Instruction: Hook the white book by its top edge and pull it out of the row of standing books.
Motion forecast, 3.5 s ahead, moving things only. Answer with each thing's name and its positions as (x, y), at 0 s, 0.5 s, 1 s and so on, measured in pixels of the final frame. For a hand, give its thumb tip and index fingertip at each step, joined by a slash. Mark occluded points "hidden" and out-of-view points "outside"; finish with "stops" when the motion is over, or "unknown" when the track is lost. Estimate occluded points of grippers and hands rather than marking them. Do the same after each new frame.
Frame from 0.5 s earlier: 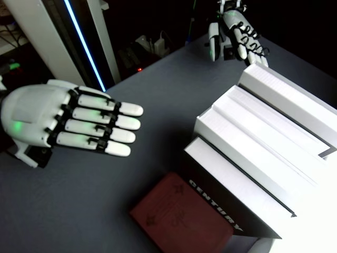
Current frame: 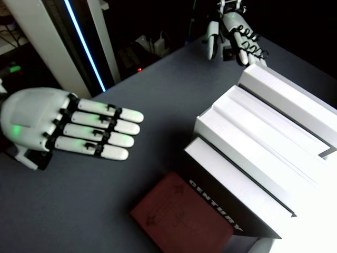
white book: (246, 167) (246, 167) (246, 167) (246, 165) (244, 163) (236, 160) (218, 154) (206, 151)
left robot hand: (105, 110)/(143, 117) (126, 107)/(177, 111) (146, 105)/(211, 105) (152, 100)/(221, 101) (154, 94)/(226, 97) (148, 89)/(212, 96) (130, 86)/(169, 99) (118, 84)/(143, 101)

